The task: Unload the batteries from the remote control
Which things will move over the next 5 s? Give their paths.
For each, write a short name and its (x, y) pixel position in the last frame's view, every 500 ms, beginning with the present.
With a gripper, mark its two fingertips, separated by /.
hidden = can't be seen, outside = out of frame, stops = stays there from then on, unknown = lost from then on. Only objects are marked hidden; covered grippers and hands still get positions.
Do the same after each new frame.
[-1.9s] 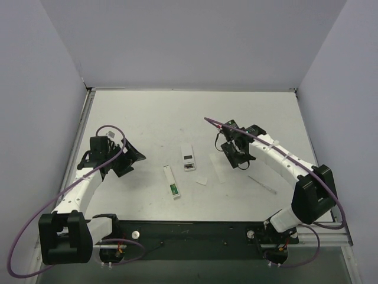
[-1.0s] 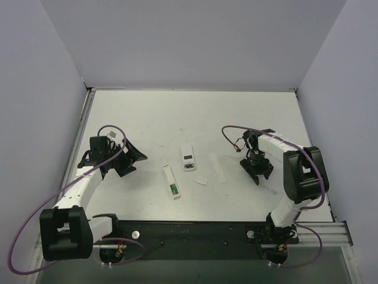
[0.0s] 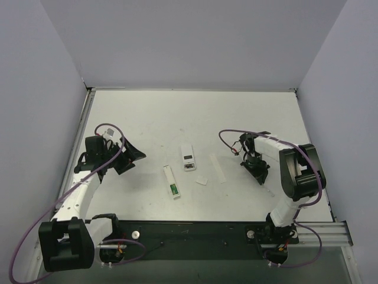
clear-handled screwdriver: (264, 186) (254, 177) (239, 175) (223, 177) (208, 179) (202, 172) (197, 163) (194, 159) (195, 158) (195, 159) (196, 162)
robot's left gripper: (134, 164)/(145, 155) (143, 166)/(153, 160) (171, 164)/(179, 161) (189, 158)/(197, 155) (196, 160)/(204, 157) (201, 161)/(201, 161) (193, 152)/(193, 152) (187, 149)/(187, 149) (187, 149)/(187, 149) (186, 150)/(186, 150) (186, 152)/(186, 152)
robot's right gripper: (261, 184)/(262, 183) (253, 174)/(255, 173) (234, 168)/(236, 167) (209, 173)/(211, 172) (204, 173)/(205, 172) (201, 171)/(202, 170) (203, 169)/(209, 162) (203, 164)/(208, 155) (197, 169)/(201, 160) (196, 167)/(200, 159) (195, 165)/(199, 158)

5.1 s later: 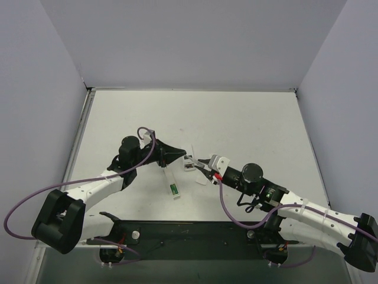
clear-handled screwdriver: (197, 162) (196, 153) (206, 156) (199, 168) (190, 178) (185, 178) (182, 176) (177, 176) (176, 176) (183, 173) (185, 174)
robot's left gripper: (186, 152)/(186, 152) (183, 161)/(185, 150) (151, 155)/(158, 147) (152, 176)/(160, 170) (164, 182)/(171, 177) (166, 181)/(170, 178) (170, 181)/(173, 179) stops
robot's right gripper: (196, 164)/(198, 159) (199, 157)/(201, 154) (205, 156)/(207, 154) (194, 171)/(196, 169) (187, 179)/(189, 178) (181, 181)/(184, 179) (179, 181)/(181, 179) (176, 181)/(179, 179) (174, 179)/(177, 177) (180, 173)/(183, 172) (183, 174)/(185, 173)

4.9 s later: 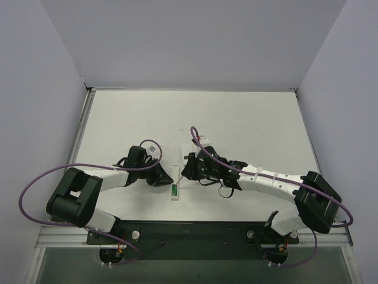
clear-handled screwdriver: (185, 174) (185, 175) (184, 178) (186, 176) (193, 174) (200, 172) (200, 173) (202, 174) stops
slim white remote control: (175, 183) (175, 183) (175, 187) (177, 186) (181, 183) (186, 181) (188, 184) (189, 186) stops
green battery: (176, 191) (175, 191) (174, 195) (178, 194) (184, 190) (191, 187) (192, 190) (195, 190) (196, 191) stops
green battery: (173, 191) (172, 191) (171, 194) (175, 194) (182, 191) (189, 188) (190, 191) (192, 192) (193, 192) (194, 192) (196, 191)
robot's left gripper: (171, 182)/(173, 181) (171, 182)/(173, 181) (164, 179)/(171, 175) (163, 190)/(168, 187) (169, 187)/(174, 184) (177, 186)/(181, 185) (181, 188)/(184, 186) (183, 188)/(185, 187) (187, 191)/(189, 190) (188, 191)/(190, 190) (191, 194)/(193, 193)
robot's right gripper: (183, 174)/(185, 174) (182, 174)/(185, 174) (182, 177)/(184, 177) (186, 174)/(188, 174) (191, 172)/(193, 171) (198, 170)/(200, 170) (199, 172)/(201, 172) (200, 173)/(203, 173) stops

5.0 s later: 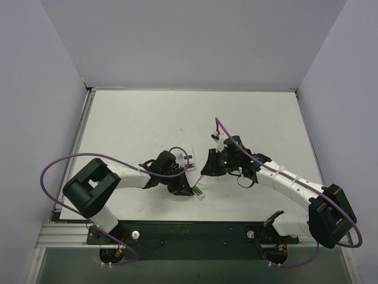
clear-handled screwdriver: (203, 174) (206, 172) (215, 166) (221, 164) (215, 177) (217, 174) (217, 171) (216, 172) (217, 172) (218, 173) (219, 175)
slim white remote control: (191, 186) (191, 185) (193, 185) (193, 185) (193, 185) (193, 186) (196, 190) stops
green battery: (198, 190) (201, 186) (203, 183) hidden (203, 169) (202, 168) (198, 165) stops
green battery: (196, 192) (200, 188) (202, 185) (202, 183) (202, 183) (201, 181) (200, 180) (200, 180) (200, 180) stops
small white battery cover: (202, 180) (202, 180) (201, 178) (201, 178) (201, 178) (200, 176) (195, 175) stops
robot's left gripper: (191, 194)/(193, 193) (196, 191)/(198, 190) (206, 181)/(208, 180) (205, 173)/(207, 172) (180, 173)/(183, 172) (178, 184)/(181, 183) (185, 195)/(188, 194) (191, 177)/(194, 176) (193, 179)/(195, 179) (196, 183)/(198, 182) (197, 183)/(199, 183)
robot's right gripper: (201, 173)/(204, 173) (204, 171)/(206, 170) (215, 163)/(217, 163) (223, 161)/(225, 161) (213, 175)/(216, 174) (215, 172)/(218, 172) (216, 168)/(219, 168) (215, 170)/(218, 170) (217, 172)/(219, 172) stops

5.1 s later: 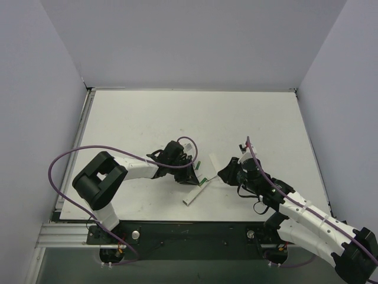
clear-handled screwdriver: (220, 175) (219, 176) (219, 175) (218, 177) (218, 177) (217, 177) (217, 178) (217, 180) (216, 180) stops

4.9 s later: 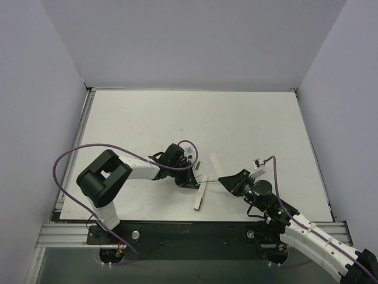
clear-handled screwdriver: (213, 181) (218, 184) (225, 181) (233, 184) (237, 190) (236, 191) (234, 190) (232, 189) (239, 187) (242, 187) (245, 184)
slim white remote control: (201, 193) (207, 197) (210, 198) (210, 198) (210, 198) (210, 198) (211, 199) (213, 199) (218, 203) (221, 204) (221, 205)
robot's left gripper: (198, 187)/(198, 187) (195, 186)/(196, 186) (192, 182)/(195, 182) (207, 188)/(210, 189) (210, 190)/(213, 192) (206, 189)/(211, 192) (208, 194)/(212, 197) (212, 194)/(214, 196) (217, 199)/(220, 200) (221, 200)/(224, 202) (221, 197)/(225, 199)
robot's right gripper: (219, 179)/(221, 180) (222, 183)/(224, 184) (228, 180)/(230, 181) (234, 183)/(237, 183) (238, 189)/(240, 189) (237, 188)/(239, 188) (233, 189)/(235, 189) (232, 187)/(234, 187) (239, 185)/(242, 186) (244, 186)/(246, 186) (245, 184)/(248, 185)

